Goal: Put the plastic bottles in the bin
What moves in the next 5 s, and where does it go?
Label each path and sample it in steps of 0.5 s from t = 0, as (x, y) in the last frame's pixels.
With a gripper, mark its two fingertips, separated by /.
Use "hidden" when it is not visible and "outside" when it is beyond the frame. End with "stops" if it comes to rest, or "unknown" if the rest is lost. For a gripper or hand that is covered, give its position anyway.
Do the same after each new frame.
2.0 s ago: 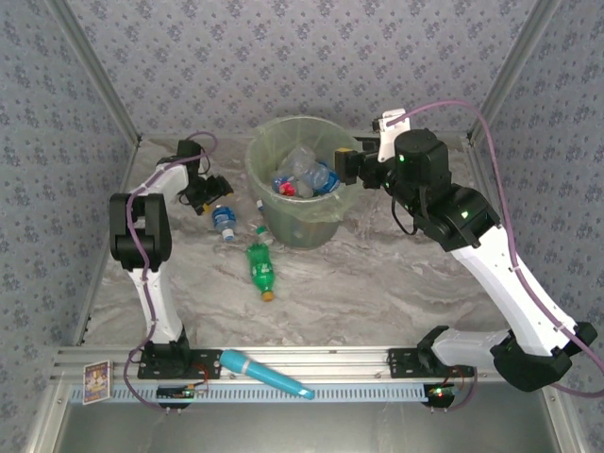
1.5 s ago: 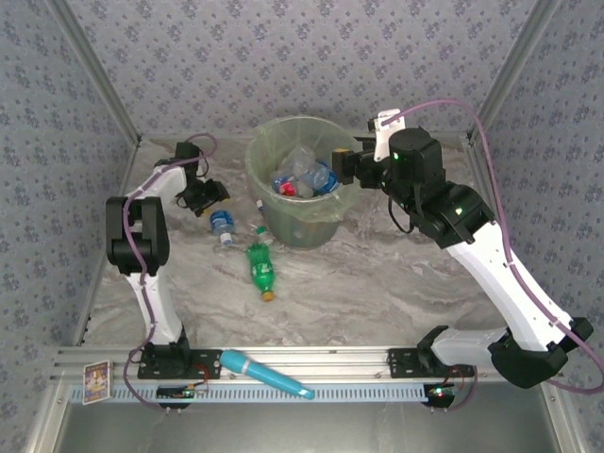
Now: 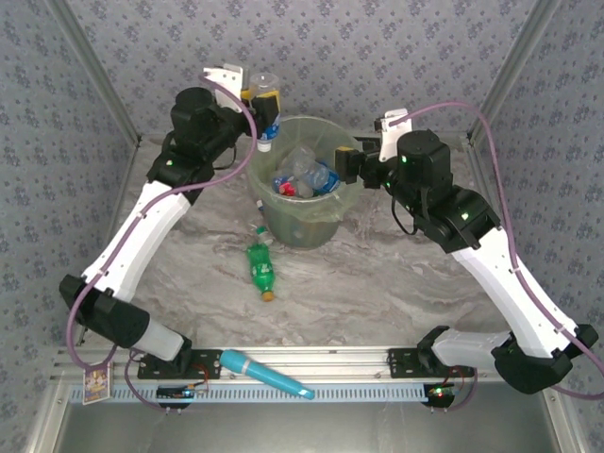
clear bottle with blue label: (266, 111) (286, 129) (288, 153) (287, 159) stops
green bottle with yellow cap: (261, 270) (261, 270) (261, 270) (261, 270) (261, 270) (261, 270) (261, 270) (261, 270) (257, 268) (242, 249) (218, 204)
robot's left gripper: (253, 90)/(271, 94) (280, 100)/(297, 105) (273, 98)/(305, 107) (246, 100)/(282, 105) (213, 172)/(244, 166) (212, 242)/(239, 229) (234, 265)/(260, 251) (245, 265)/(270, 253) (248, 267)/(267, 259) (231, 248)/(247, 239) (196, 198)/(215, 189)
robot's right gripper: (344, 149)/(386, 141) (347, 148)/(390, 140) (347, 147)/(390, 139) (342, 147)/(384, 139) (329, 147)/(369, 137) (323, 152)/(361, 141) (331, 155)/(369, 144) (338, 157)/(377, 146) (342, 159)/(382, 148) (340, 159)/(380, 149) (334, 159)/(373, 148)

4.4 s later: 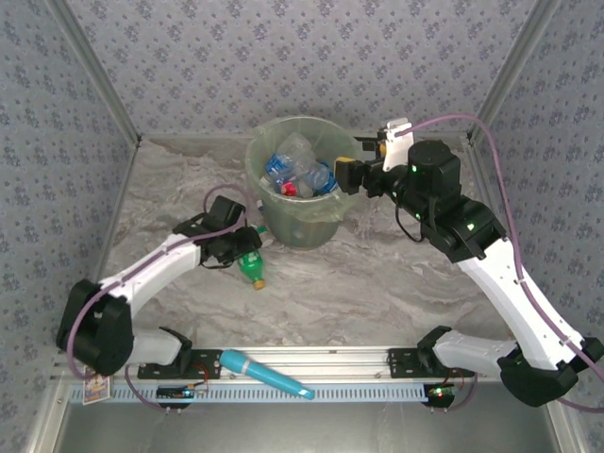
green bottle with yellow cap: (248, 258) (216, 215) (226, 160) (288, 144) (327, 128) (340, 128) (334, 135) (325, 150) (323, 147) stops
robot's left gripper: (237, 252)/(254, 244) (200, 209)/(219, 199) (212, 150)/(231, 141) (276, 130)/(296, 126) (315, 111)/(336, 114) (328, 110)/(348, 114) (323, 99)/(345, 104) (313, 99)/(349, 107) (276, 94)/(315, 97) (197, 151)/(229, 137) (206, 197)/(228, 179)
robot's right gripper: (342, 159)/(381, 148) (334, 160)/(373, 149) (335, 159)/(374, 148) (356, 155)/(398, 146) (370, 156)/(412, 149) (379, 158)/(422, 151) (382, 158)/(426, 152) (380, 157)/(424, 151) (372, 155)/(414, 149) (348, 150)/(388, 142) (317, 156)/(355, 142)

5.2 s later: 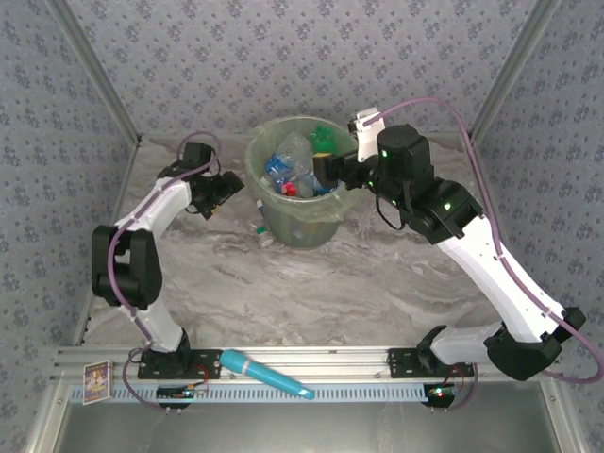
clear bottle with green band: (249, 218) (250, 219) (247, 221) (242, 223) (223, 203) (236, 160) (279, 136) (321, 133) (334, 147) (334, 163) (336, 164)
robot's left gripper: (217, 208)/(237, 190) (234, 209)/(253, 194) (236, 213)/(254, 200) (234, 220)/(249, 210) (206, 194)/(220, 181) (208, 137)/(227, 129) (268, 99)/(291, 102) (312, 104)/(332, 111) (330, 119)/(349, 126) (331, 147)/(348, 153) (326, 128)/(344, 134)
robot's right gripper: (320, 156)/(360, 142) (338, 157)/(380, 145) (337, 158)/(380, 146) (336, 159)/(378, 146) (339, 161)/(382, 149) (348, 162)/(390, 151) (365, 166)/(410, 155) (375, 171)/(420, 161) stops

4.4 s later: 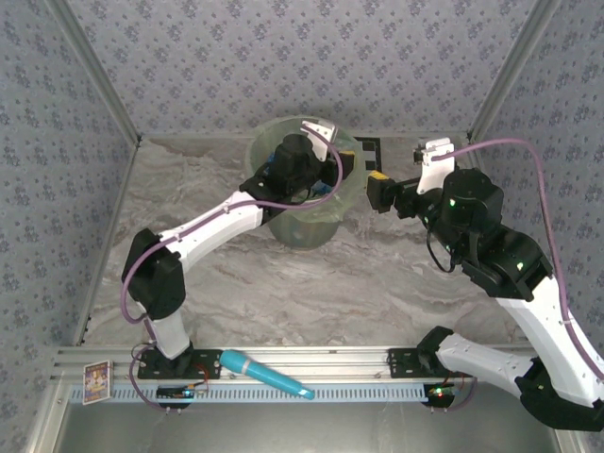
robot's left gripper: (331, 147)/(348, 153) (327, 130)/(345, 137) (325, 141)/(342, 147) (314, 137)/(345, 147) (318, 96)/(351, 103) (316, 126)/(346, 135) (300, 117)/(337, 125) (229, 131)/(267, 127) (189, 183)/(216, 169) (223, 189)/(243, 175) (240, 184)/(256, 170)
robot's right gripper: (376, 173)/(421, 163) (373, 172)/(418, 163) (374, 172)/(419, 163) (371, 171)/(416, 161) (372, 170)/(416, 161) (375, 169)/(419, 161) (367, 168)/(410, 159) (337, 168)/(377, 155) (300, 160)/(338, 144) (291, 159)/(332, 140) (296, 160)/(339, 141)

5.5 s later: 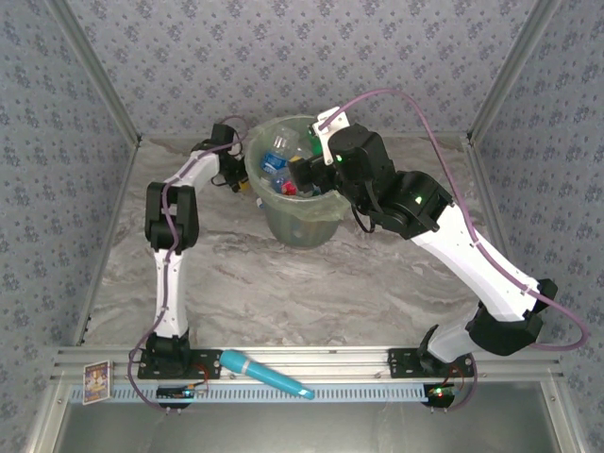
clear bottle with white cap: (255, 183) (245, 184) (248, 167) (251, 150) (257, 138) (276, 150) (294, 162) (299, 167) stops
robot's left gripper: (248, 185)/(264, 173) (240, 186)/(252, 177) (209, 152)/(223, 142) (201, 142)/(216, 131) (255, 130)/(270, 119) (290, 149)/(306, 140) (277, 144)/(304, 126) (271, 138)/(300, 125) (254, 137)/(288, 126) (170, 202)/(207, 186) (144, 254)/(180, 238)
robot's right gripper: (299, 158)/(342, 139) (300, 161)/(342, 142) (307, 162)/(347, 146) (319, 160)/(359, 146) (326, 161)/(366, 149) (331, 164)/(372, 152) (333, 164)/(374, 153) (333, 165)/(374, 153) (341, 155)/(380, 149) (376, 158)/(416, 158) (412, 194)/(449, 203)

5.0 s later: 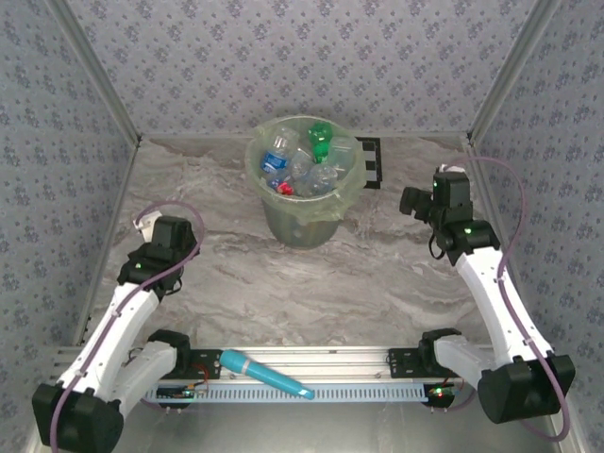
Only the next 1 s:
robot's left gripper: (144, 254)/(179, 238) (139, 246)/(172, 233) (151, 226)/(183, 216)
robot's right gripper: (412, 195)/(450, 204) (418, 225)/(452, 234) (411, 213)/(444, 218)

